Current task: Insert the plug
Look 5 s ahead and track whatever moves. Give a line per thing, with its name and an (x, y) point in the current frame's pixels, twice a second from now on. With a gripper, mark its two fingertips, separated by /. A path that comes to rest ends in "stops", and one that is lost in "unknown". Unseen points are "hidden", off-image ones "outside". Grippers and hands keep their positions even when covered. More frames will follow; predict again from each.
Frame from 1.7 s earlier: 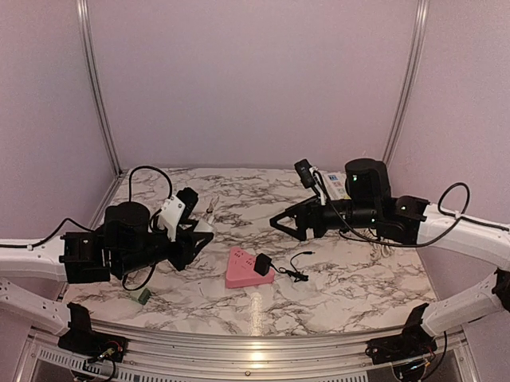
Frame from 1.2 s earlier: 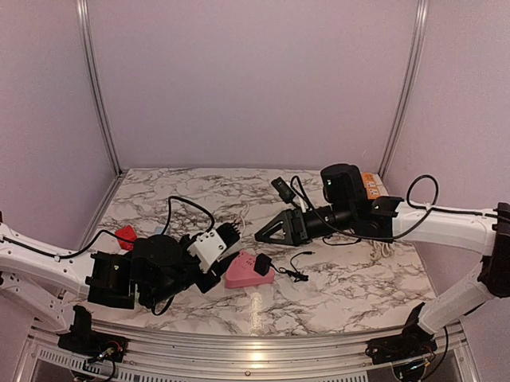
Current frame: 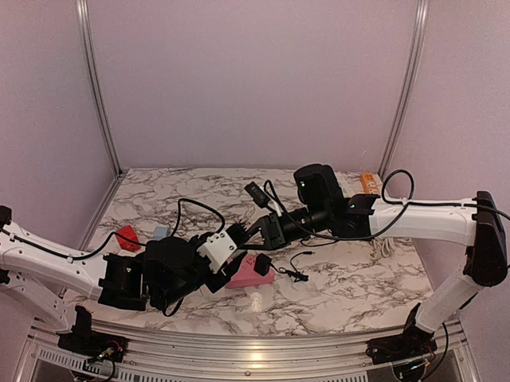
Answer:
white charger with cable: (238, 250) (241, 245) (245, 241) (243, 239) (241, 240) (238, 247) stops
robot's left gripper: (231, 236)/(246, 254) (217, 230)/(248, 262) (195, 240)/(226, 256) (185, 250)/(213, 256) (190, 260)/(218, 265) (189, 262)/(218, 266) (189, 262)/(218, 266) (191, 269)/(219, 271) (200, 277)/(230, 275) (214, 281)/(242, 279) (221, 281)/(245, 278)
robot's right gripper: (236, 245)/(238, 245) (248, 238)/(251, 237) (247, 240)/(251, 237) (245, 239)/(248, 235) (241, 245)/(244, 241) (239, 249)/(242, 245) stops

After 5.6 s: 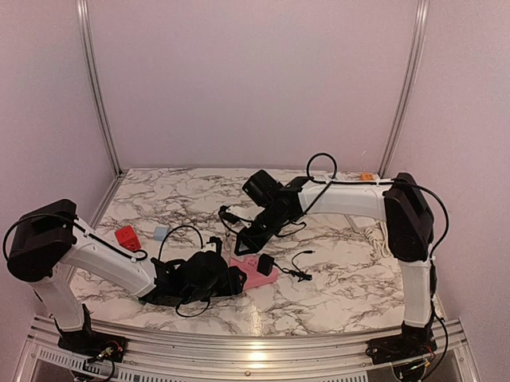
white charger with cable: (238, 251) (236, 252) (235, 252) (235, 252) (237, 251) (244, 247) (252, 242) (255, 241) stops
pink triangular power strip: (251, 271) (250, 271) (249, 271) (249, 271) (250, 270) (255, 267) (262, 263) stops
black adapter with cord: (265, 265) (264, 264) (264, 263) (264, 263) (265, 262) (270, 260) (277, 257) stops
robot's left gripper: (225, 280)/(245, 278) (221, 280)/(243, 277) (192, 252)/(222, 249) (182, 258)/(213, 255) (182, 260)/(213, 257) (183, 262)/(214, 260) (183, 262)/(214, 260) (182, 264)/(213, 262) (154, 257)/(184, 249) (99, 257)/(124, 239) (98, 254)/(121, 234)
robot's right gripper: (238, 255)/(241, 251) (235, 256)/(239, 252) (235, 255)/(239, 251) (236, 253)/(239, 250) (236, 252)/(240, 248) (242, 249)/(248, 244) (253, 248)/(258, 243) (256, 247)/(264, 242) (261, 239)/(272, 232) (268, 246)/(278, 239) (268, 243)/(277, 237)

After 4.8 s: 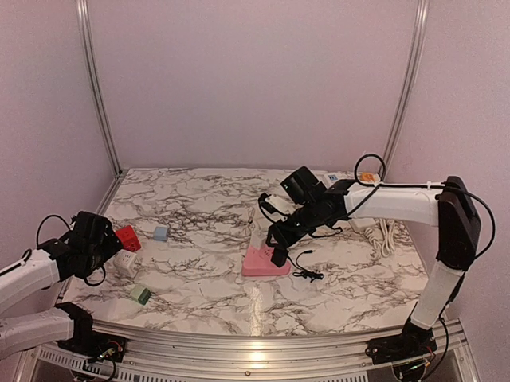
red cube socket: (127, 238) (133, 237) (148, 234) (152, 232) stops
white cube socket: (127, 263) (127, 263) (127, 263) (127, 263) (127, 263) (143, 260) (157, 258) stops
robot's left gripper: (92, 258)/(115, 239) (111, 245)/(131, 228) (139, 229)/(156, 218) (110, 216)/(133, 197) (105, 258)/(128, 241) (128, 257)/(145, 246) (142, 249)/(166, 236) (123, 256)/(147, 240) (124, 284)/(152, 273) (141, 295)/(170, 288) (172, 280)/(201, 275)
robot's right gripper: (268, 243)/(277, 236) (267, 243)/(277, 237) (266, 243)/(275, 237) (265, 244)/(274, 238) (262, 244)/(271, 238) (261, 244)/(270, 238) (260, 248)/(269, 242) (260, 247)/(268, 242) (259, 249)/(268, 244) (259, 249)/(268, 244) (265, 248)/(273, 241)

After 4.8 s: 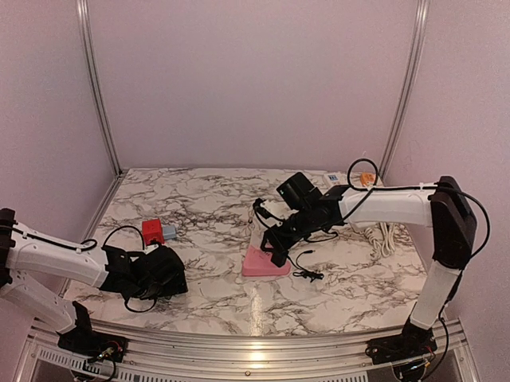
white charger with cable: (256, 240) (256, 240) (256, 240) (253, 236) (212, 229) (155, 222) (134, 237) (117, 247) (114, 250) (122, 254) (125, 262)
pink triangular power strip: (265, 260) (265, 260) (265, 260) (262, 257) (220, 253) (162, 250) (140, 263) (123, 273) (121, 275) (129, 277) (135, 285)
black adapter with cord: (280, 255) (280, 255) (280, 255) (277, 251) (238, 249) (183, 247) (157, 261) (140, 270) (137, 273) (144, 276) (146, 278)
robot's left gripper: (156, 286)/(185, 280) (185, 270)/(214, 265) (177, 246)/(208, 237) (143, 242)/(173, 232) (104, 235)/(132, 219) (75, 227)/(101, 206) (69, 226)/(94, 205) (65, 226)/(89, 204) (62, 225)/(85, 203) (65, 227)/(88, 204) (72, 234)/(96, 212)
robot's right gripper: (262, 248)/(271, 242) (270, 251)/(278, 244) (277, 257)/(283, 252) (277, 255)/(280, 252) (237, 236)/(241, 232) (179, 243)/(184, 239) (153, 259)/(158, 256) (140, 272)/(145, 269) (132, 273)/(137, 270) (143, 278)/(147, 275) (141, 278)/(148, 273)

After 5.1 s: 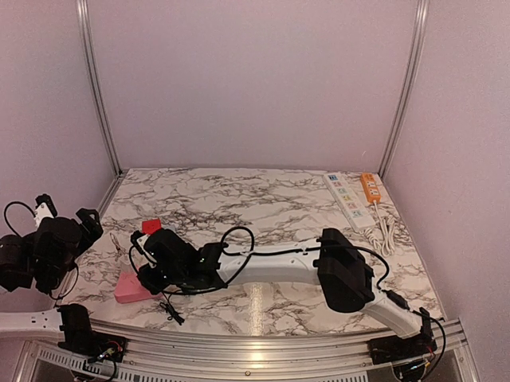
white charger with cable: (125, 263) (124, 263) hidden hidden hidden hidden hidden hidden (104, 271) stops
pink triangular power strip: (136, 286) (135, 286) (135, 286) (135, 286) (130, 286) (122, 287) (114, 290) stops
black adapter with cord: (147, 279) (146, 280) (146, 280) (146, 280) (141, 280) (133, 280) (124, 282) stops
robot's left gripper: (72, 234)/(97, 213) (80, 238)/(108, 220) (110, 252)/(144, 248) (130, 264)/(157, 264) (138, 274)/(151, 274) (125, 274)/(136, 272) (107, 275)/(128, 269) (104, 262)/(132, 253) (94, 253)/(117, 239) (95, 256)/(118, 242) (95, 257)/(118, 243)
robot's right gripper: (140, 277)/(148, 272) (136, 279)/(148, 270) (184, 263)/(198, 251) (212, 251)/(227, 241) (214, 253)/(228, 243) (212, 252)/(227, 243) (204, 271)/(215, 261) (162, 293)/(169, 282) (127, 276)/(135, 268) (125, 273)/(133, 266) (126, 271)/(134, 264)

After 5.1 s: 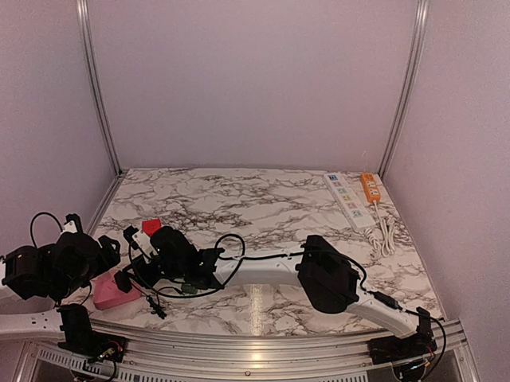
green plug: (190, 285) (190, 285) (190, 285) (190, 285) (190, 285) (190, 285) hidden hidden (240, 304) stops
robot's left gripper: (95, 257)/(118, 244) (96, 259)/(119, 246) (96, 259)/(119, 246) (96, 259)/(120, 246) (107, 254)/(138, 246) (145, 248)/(180, 252) (178, 269)/(207, 277) (191, 284)/(214, 292) (240, 294)/(260, 303) (232, 255)/(265, 269) (196, 253)/(229, 264)
robot's right gripper: (126, 272)/(134, 265) (127, 272)/(135, 265) (124, 279)/(132, 271) (133, 273)/(141, 263) (185, 308)/(193, 291) (249, 272)/(265, 259) (288, 238)/(306, 230) (302, 238)/(320, 231) (310, 233)/(329, 227) (347, 211)/(367, 213) (345, 202)/(367, 205)

